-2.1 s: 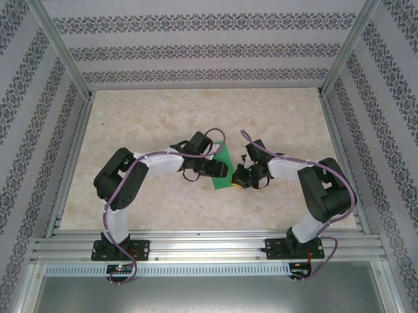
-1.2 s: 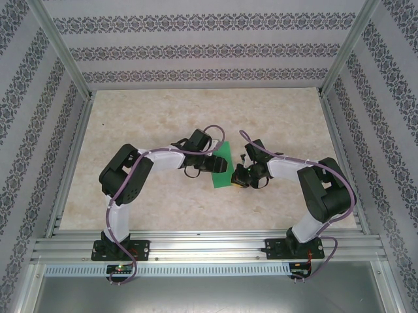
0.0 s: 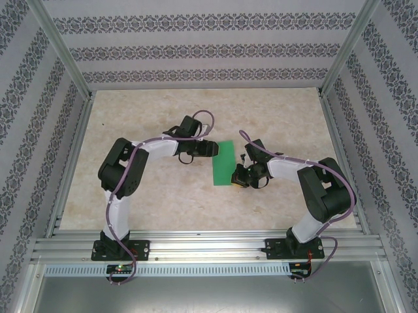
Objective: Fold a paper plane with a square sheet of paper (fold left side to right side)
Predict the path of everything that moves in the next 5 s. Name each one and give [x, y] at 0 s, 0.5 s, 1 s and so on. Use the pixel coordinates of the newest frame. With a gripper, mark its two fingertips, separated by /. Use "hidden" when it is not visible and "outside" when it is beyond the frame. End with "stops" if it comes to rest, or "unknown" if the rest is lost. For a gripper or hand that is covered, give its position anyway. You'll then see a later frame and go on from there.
robot's left gripper: [206, 152]/[216, 152] [219, 155]/[228, 155] [217, 153]/[227, 153] [217, 152]/[227, 151] [216, 147]/[226, 146] [211, 139]/[221, 137] [200, 138]/[211, 136] [215, 163]/[225, 162] [217, 166]/[227, 164] [214, 165]/[224, 164] [213, 166]/[224, 165]
robot's right gripper: [233, 183]/[233, 184] [233, 183]/[233, 184] [233, 183]/[233, 184] [233, 183]/[233, 184] [233, 183]/[233, 184] [233, 183]/[233, 184] [231, 165]/[239, 168] [238, 163]/[247, 167] [238, 166]/[247, 171] [236, 168]/[243, 172] [231, 172]/[236, 176]

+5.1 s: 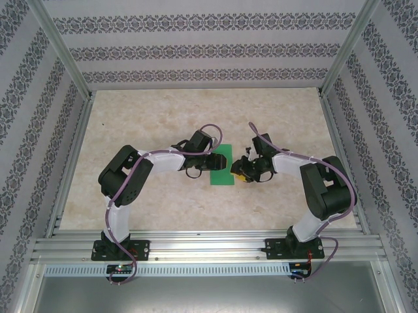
robot's left gripper: [213, 166]/[224, 165] [213, 166]/[224, 165] [213, 166]/[224, 165] [213, 166]/[224, 165] [213, 166]/[224, 165] [213, 166]/[224, 165] [213, 166]/[223, 165] [211, 164]/[223, 164] [218, 166]/[231, 172] [219, 176]/[234, 185] [223, 175]/[236, 184]
robot's right gripper: [230, 173]/[236, 177] [229, 176]/[234, 179] [229, 178]/[234, 181] [229, 178]/[234, 182] [227, 177]/[232, 180] [227, 171]/[232, 175] [227, 165]/[231, 169] [226, 162]/[228, 164] stops

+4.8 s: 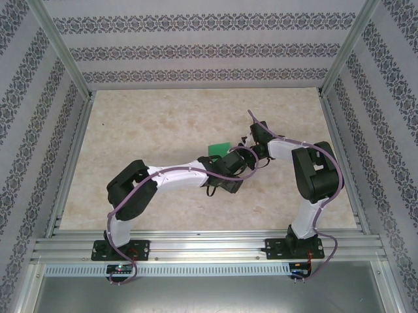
robot's left gripper: [220, 174]/[235, 183] [223, 176]/[233, 182] [225, 178]/[228, 180] [228, 177]/[228, 177] [222, 175]/[222, 175] [217, 170]/[217, 170] [214, 169]/[214, 169] [212, 169]/[213, 169] stops
robot's right gripper: [227, 163]/[228, 164] [227, 162]/[228, 164] [227, 163]/[229, 164] [226, 159]/[230, 163] [237, 157]/[242, 161] [230, 172]/[232, 173] [228, 180]/[229, 181] stops

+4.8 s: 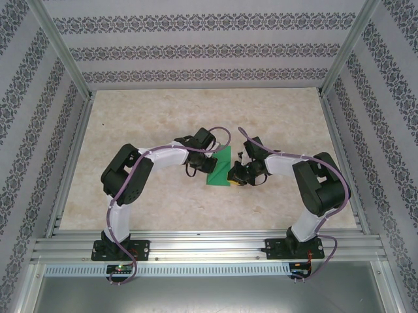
robot's left gripper: [210, 168]/[211, 169] [210, 168]/[211, 168] [209, 168]/[210, 168] [209, 168]/[210, 168] [210, 168]/[211, 168] [210, 168]/[211, 168] [210, 168]/[212, 168] [210, 167]/[212, 168] [206, 162]/[213, 164] [214, 174]/[221, 175] [215, 180]/[221, 181]
robot's right gripper: [227, 181]/[229, 182] [227, 181]/[229, 182] [227, 181]/[229, 182] [229, 173]/[232, 175] [223, 162]/[225, 163] [219, 163]/[221, 164] [222, 166]/[223, 167] stops

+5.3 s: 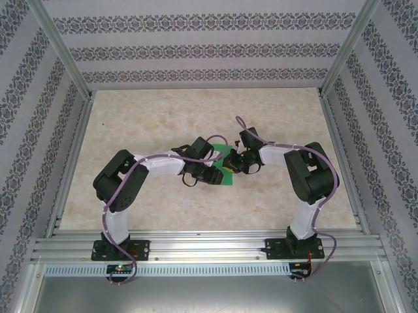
robot's right gripper: [222, 168]/[224, 169] [222, 168]/[224, 169] [222, 168]/[224, 169] [222, 168]/[224, 169] [222, 168]/[224, 169] [224, 167]/[225, 168] [220, 175]/[220, 175] [217, 176]/[218, 176] stops

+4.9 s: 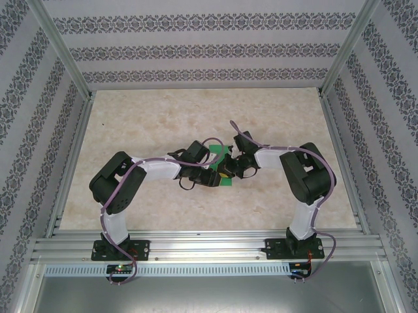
robot's left gripper: [212, 182]/[218, 183] [213, 182]/[219, 183] [214, 181]/[221, 182] [214, 181]/[221, 182] [222, 170]/[229, 171] [224, 174]/[231, 175] [222, 176]/[228, 178] [212, 185]/[219, 187] [204, 171]/[213, 172] [213, 165]/[221, 164] [218, 164]/[219, 164]
robot's right gripper: [216, 174]/[217, 174] [219, 172]/[219, 173] [224, 169]/[225, 169] [232, 163]/[233, 164] [232, 163]/[233, 164] [232, 164]/[233, 164] [232, 164]/[233, 164] [231, 163]/[232, 164] [234, 150]/[240, 153] [241, 153]/[250, 156] [238, 158]/[245, 162]

